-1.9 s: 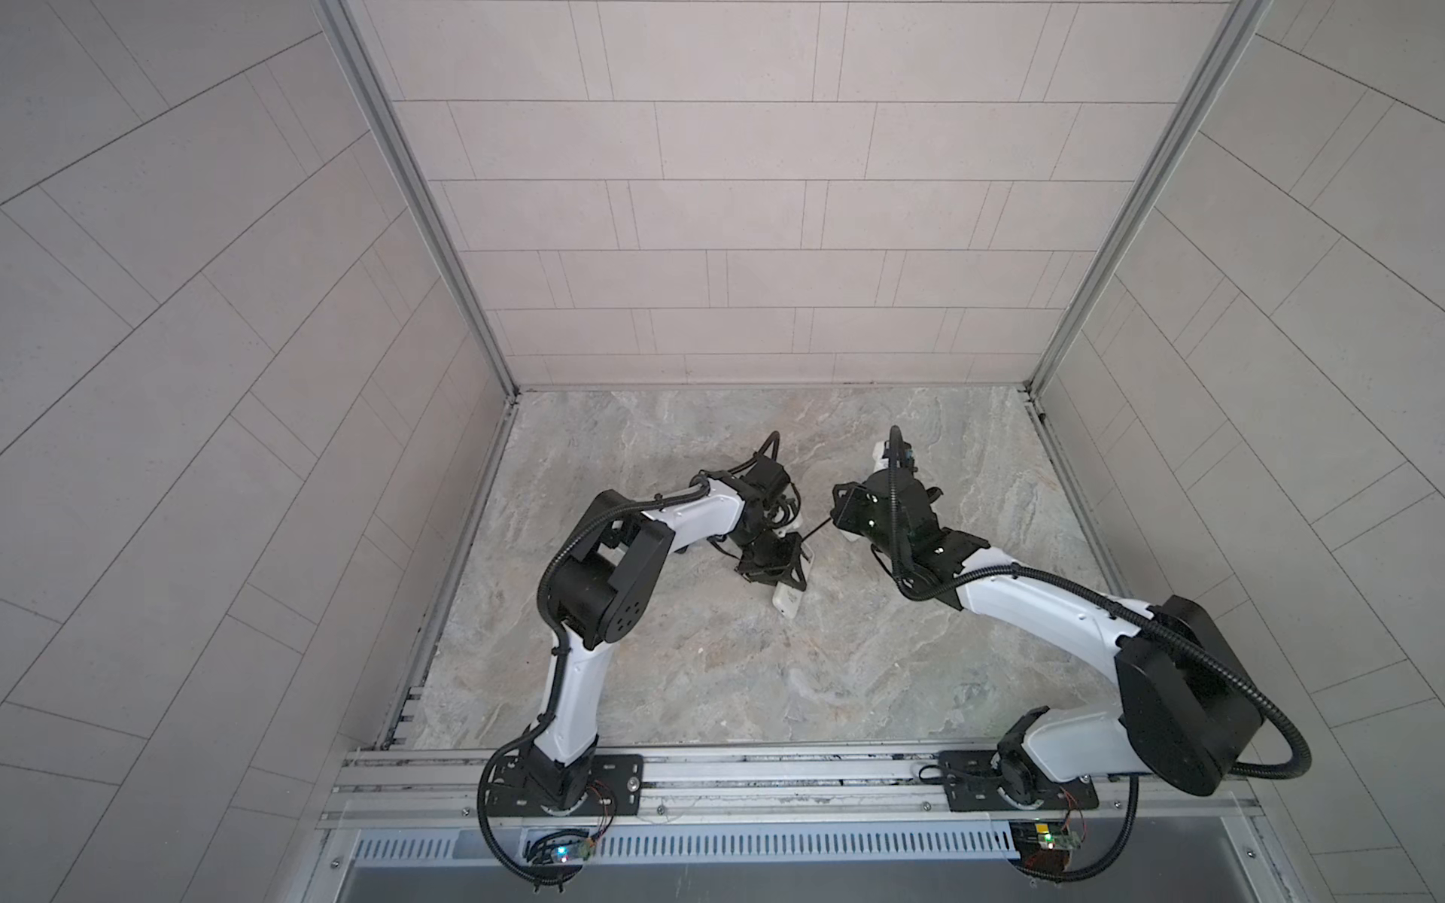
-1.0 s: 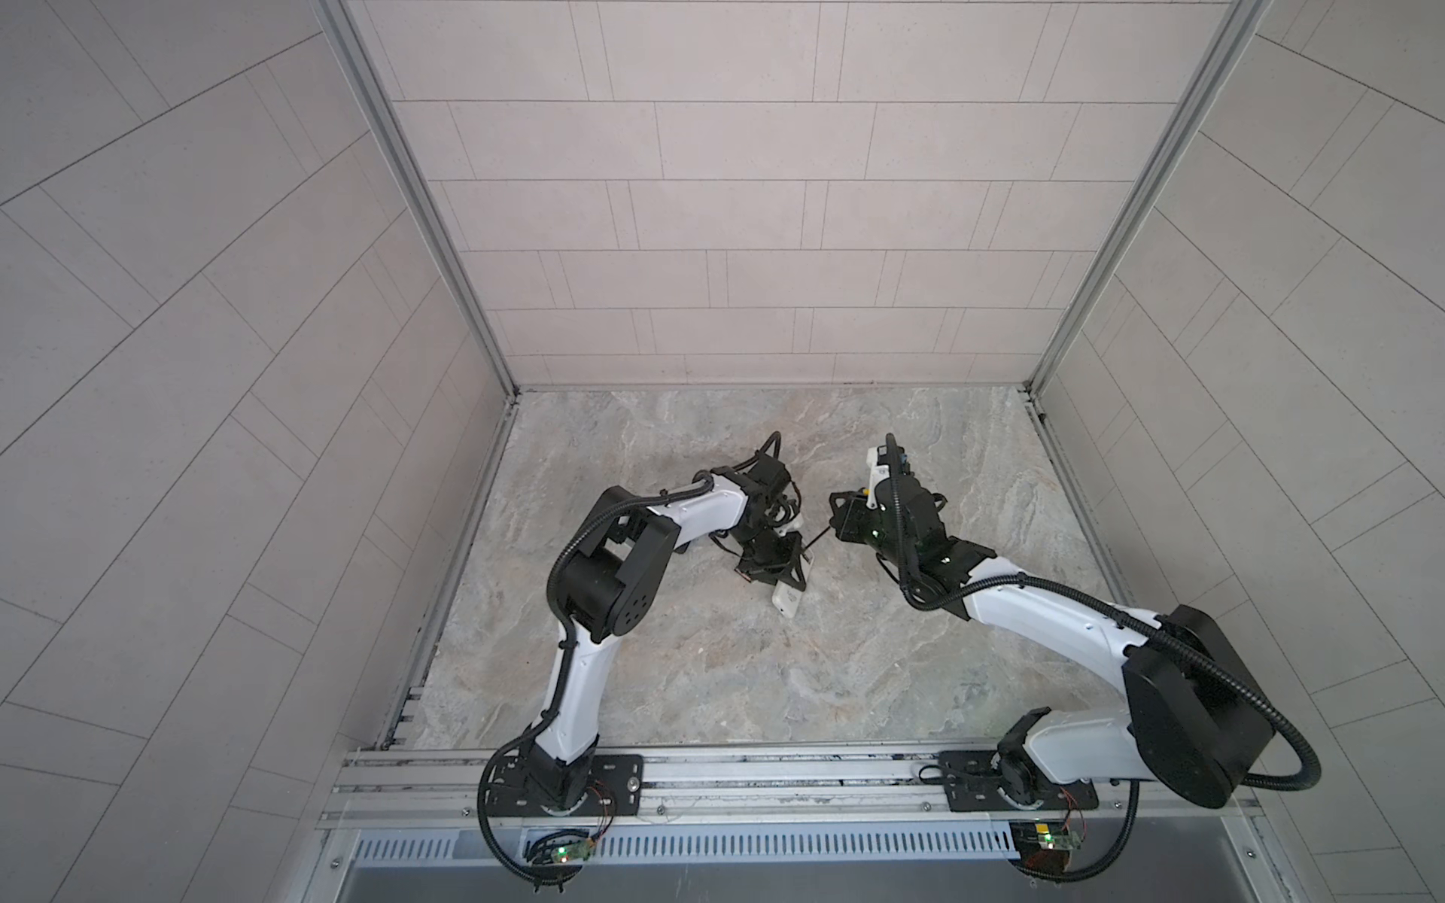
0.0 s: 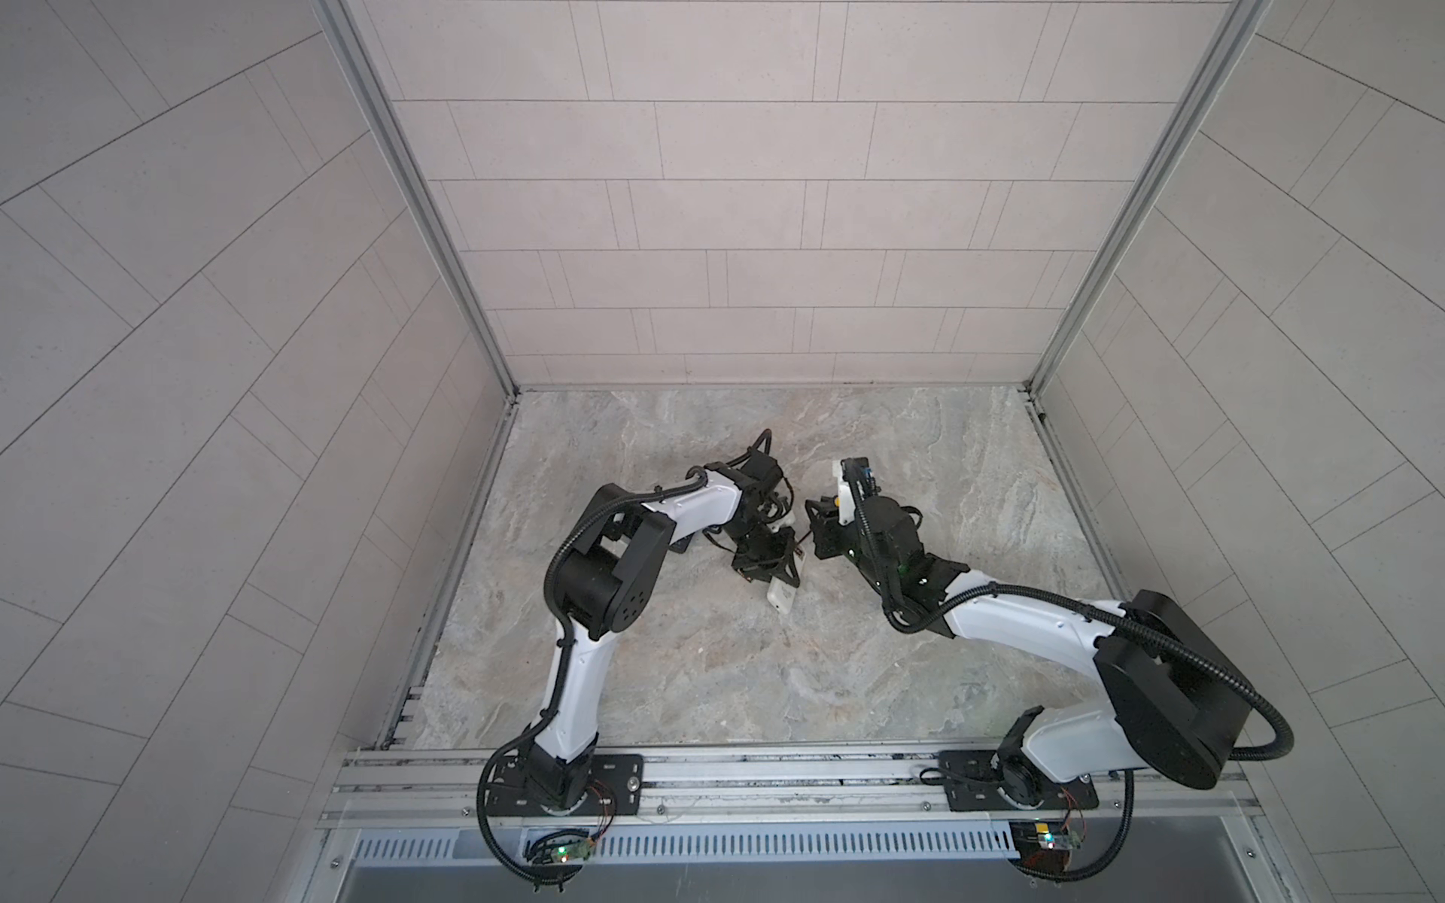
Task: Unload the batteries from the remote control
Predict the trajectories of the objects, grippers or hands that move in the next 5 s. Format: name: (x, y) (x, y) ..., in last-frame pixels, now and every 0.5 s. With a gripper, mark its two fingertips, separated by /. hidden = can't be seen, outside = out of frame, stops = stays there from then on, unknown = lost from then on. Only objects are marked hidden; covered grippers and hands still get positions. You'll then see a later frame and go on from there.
white remote control: (786, 580) (790, 582) (788, 580) (786, 580) (782, 582) (776, 574) (781, 559) (790, 544) stops
screwdriver with black and yellow handle: (820, 526) (820, 537) (822, 540) (820, 540) (820, 535) (832, 534) (866, 535) (906, 540) (912, 553) (906, 545) (901, 537)
left gripper: (770, 580)/(797, 585) (774, 582)/(802, 587) (772, 580)/(799, 585) (770, 580)/(797, 585) (766, 581)/(793, 589) (762, 573)/(789, 578) (767, 561)/(794, 561) (776, 548)/(804, 544) (771, 543)/(809, 539) (749, 531)/(780, 530) (727, 519)/(752, 521)
right gripper: (815, 521)/(824, 533) (813, 535)/(822, 546) (815, 537)/(824, 549) (813, 537)/(822, 549) (814, 531)/(823, 543) (826, 531)/(836, 542) (860, 531)/(872, 542) (902, 531)/(915, 542) (914, 536)/(926, 548) (911, 523)/(925, 533) (908, 510)/(923, 519)

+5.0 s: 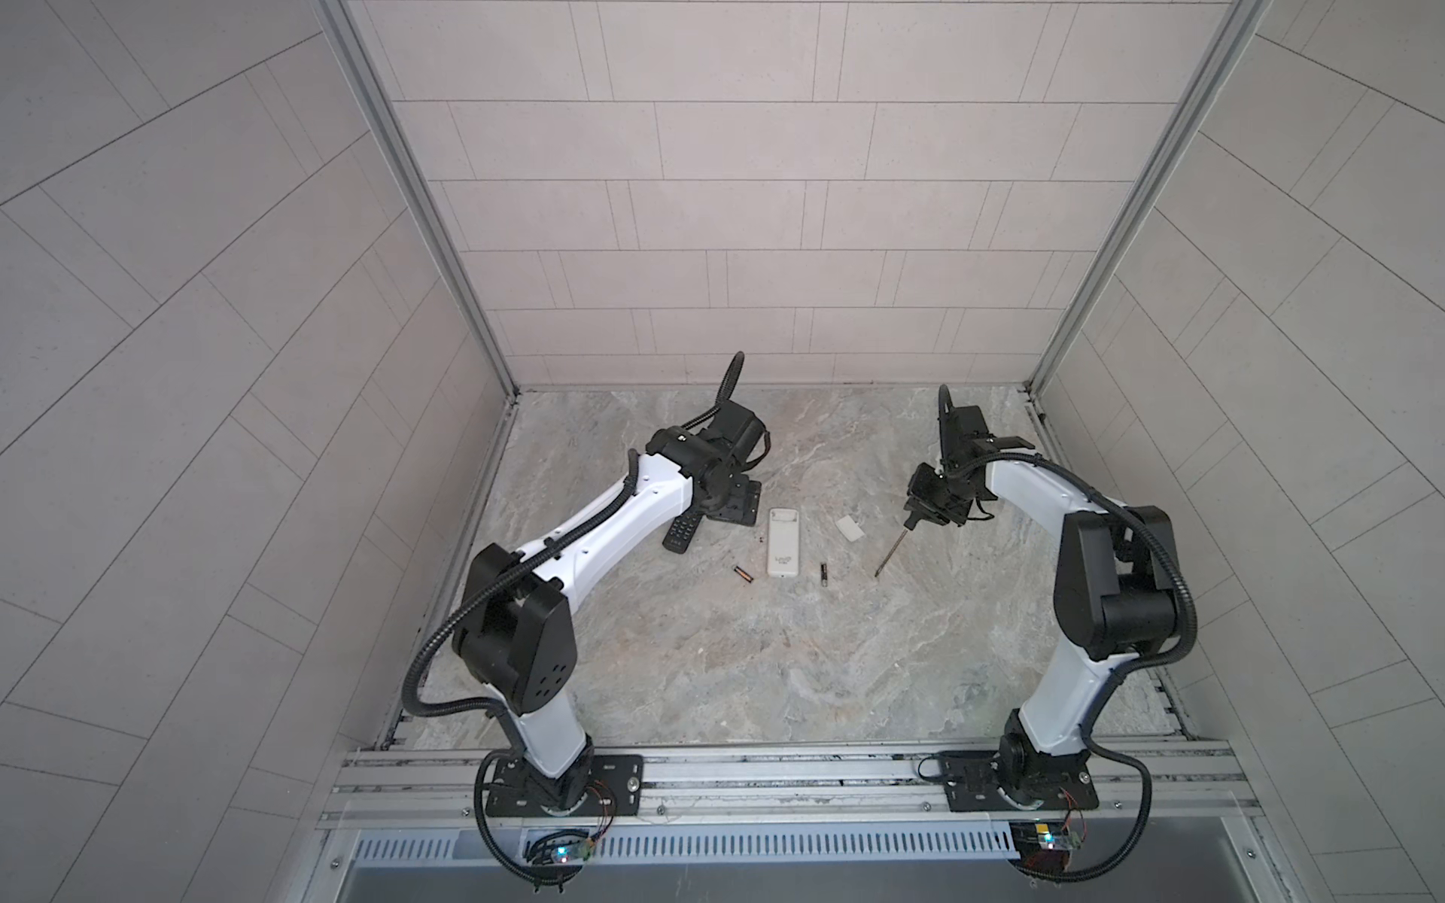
black remote control: (686, 521) (687, 519) (689, 515) (690, 515) (684, 516) (680, 516) (679, 515) (680, 515) (685, 516) (696, 509) (709, 495)
left gripper: (727, 519)/(752, 521) (697, 507)/(722, 511) (687, 490)/(712, 495) (695, 496)/(720, 501) (691, 498)/(716, 506) (685, 492)/(712, 495) (679, 492)/(710, 488) (671, 512)/(698, 499) (670, 523)/(695, 507) (680, 515)/(703, 499) (691, 502)/(712, 483)
right gripper: (908, 510)/(923, 519) (913, 503)/(929, 510) (918, 496)/(939, 506) (906, 494)/(933, 505) (895, 492)/(919, 503) (890, 498)/(913, 507) (885, 503)/(907, 512) (879, 505)/(900, 512) (865, 498)/(876, 511) (830, 491)/(832, 509) (783, 488)/(782, 507)

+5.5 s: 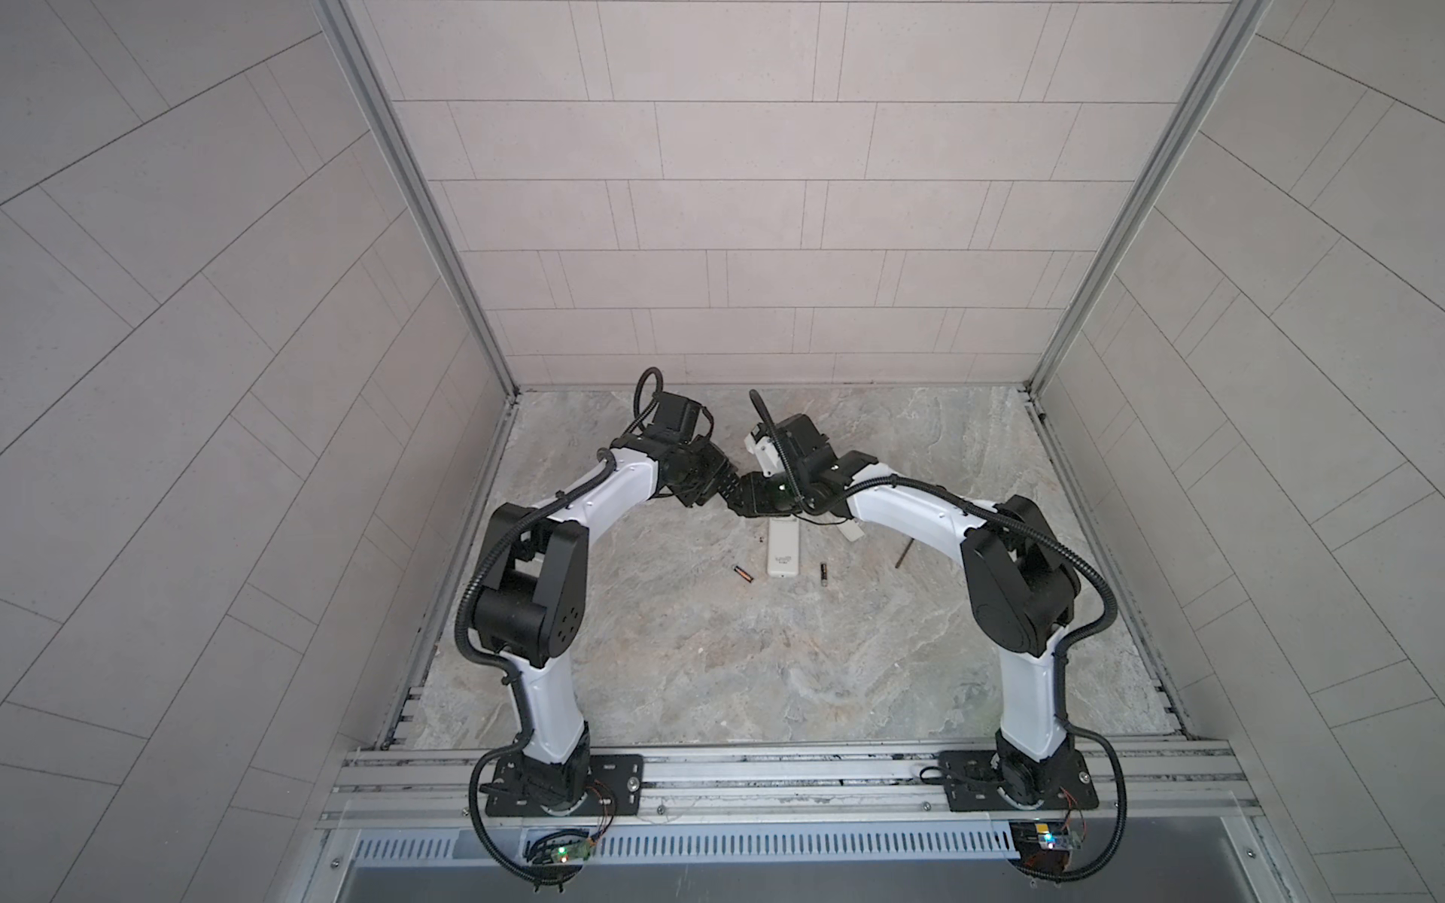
black remote control: (722, 481) (727, 478) (732, 476) (735, 475) (729, 479) (719, 487) (714, 492) (715, 492) (707, 491) (692, 490) (692, 491)
left gripper: (702, 488)/(720, 467) (693, 476)/(714, 454) (684, 463)/(707, 442) (677, 453)/(702, 431) (672, 452)/(699, 429) (673, 467)/(696, 446) (680, 481)/(699, 462) (681, 478)/(698, 461) (672, 474)/(687, 457) (660, 474)/(674, 456) (664, 471)/(677, 451)
right gripper: (736, 485)/(731, 506) (747, 486)/(740, 505) (759, 487)/(749, 504) (767, 489)/(755, 505) (763, 496)/(751, 512) (754, 507)/(743, 524) (747, 515)/(736, 535) (751, 510)/(753, 537) (743, 495)/(747, 523) (724, 477)/(716, 500) (712, 494)/(701, 517)

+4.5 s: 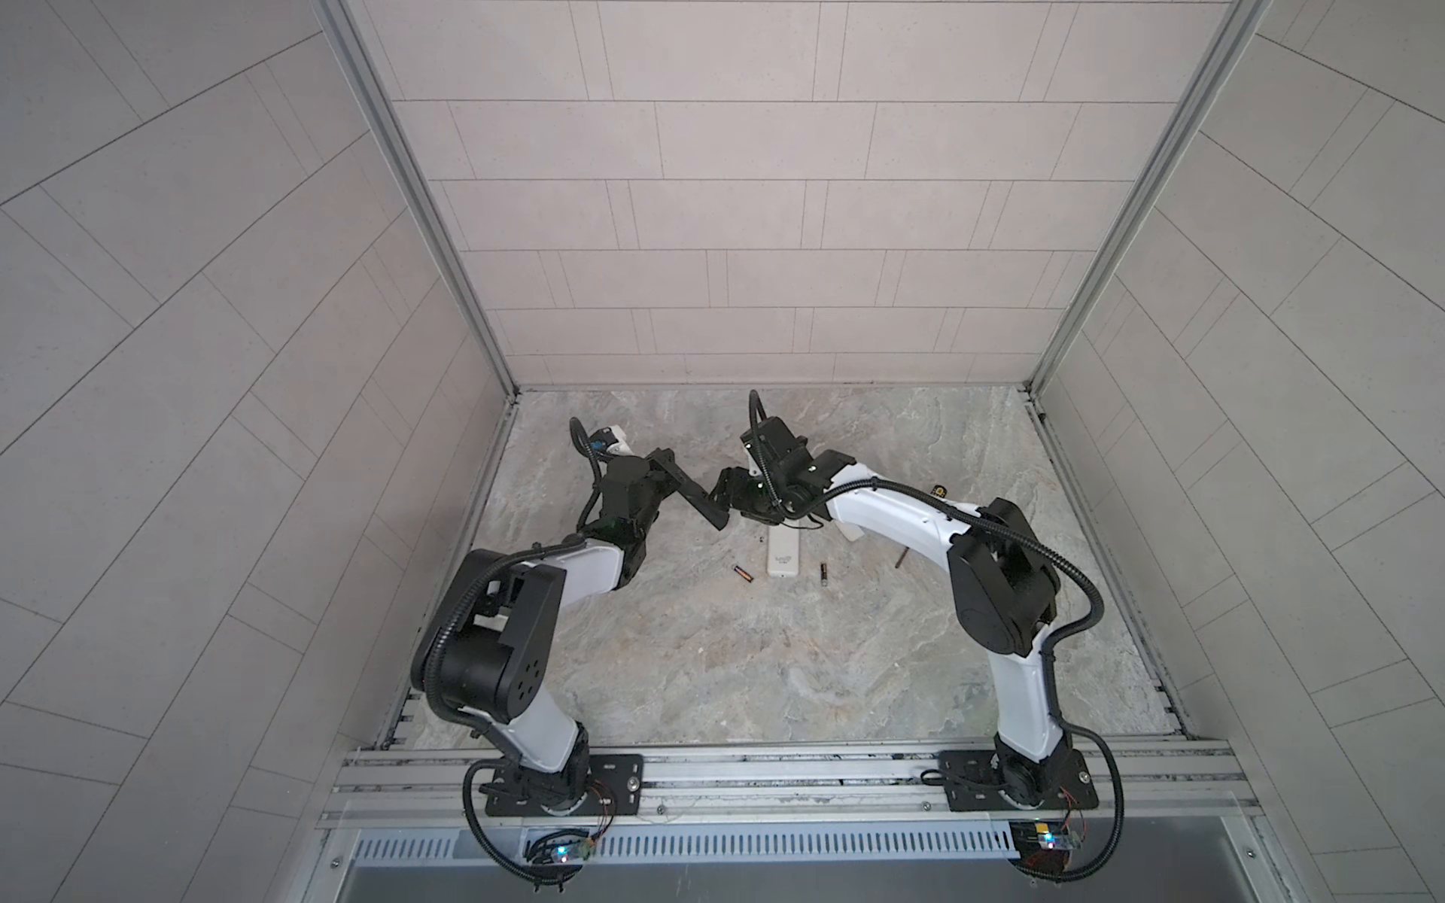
left gripper: (659, 474)/(673, 456) (664, 471)/(678, 451) (667, 470)/(681, 449) (670, 468)/(685, 447) (669, 465)/(685, 442) (668, 471)/(683, 449) (668, 487)/(682, 465) (668, 501)/(682, 483) stops
right gripper: (722, 476)/(714, 499) (711, 496)/(701, 518) (713, 508)/(703, 527) (714, 506)/(704, 526) (715, 502)/(703, 523) (718, 506)/(708, 526) (727, 502)/(725, 522) (741, 485)/(751, 506) (719, 489)/(715, 509) stops

